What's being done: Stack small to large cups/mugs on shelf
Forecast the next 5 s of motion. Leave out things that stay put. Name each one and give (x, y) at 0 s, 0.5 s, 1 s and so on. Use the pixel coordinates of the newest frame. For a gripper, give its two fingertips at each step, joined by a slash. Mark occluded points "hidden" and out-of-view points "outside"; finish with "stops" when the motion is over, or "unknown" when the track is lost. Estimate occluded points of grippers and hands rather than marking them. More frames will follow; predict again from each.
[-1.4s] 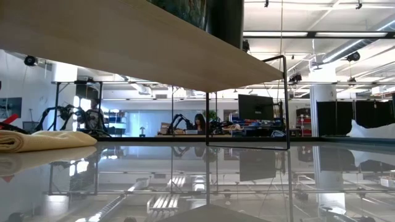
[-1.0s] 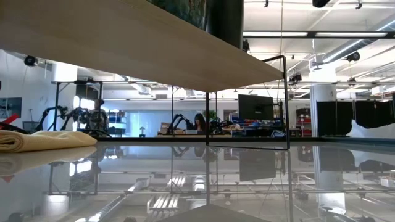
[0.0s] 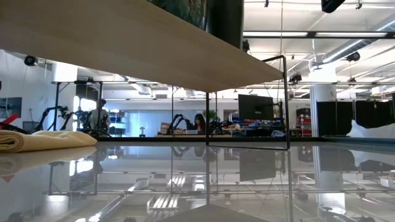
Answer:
robot's right gripper: outside outside outside outside outside outside outside outside outside/(337, 1) (329, 26)/(324, 32) (326, 38)/(321, 43)

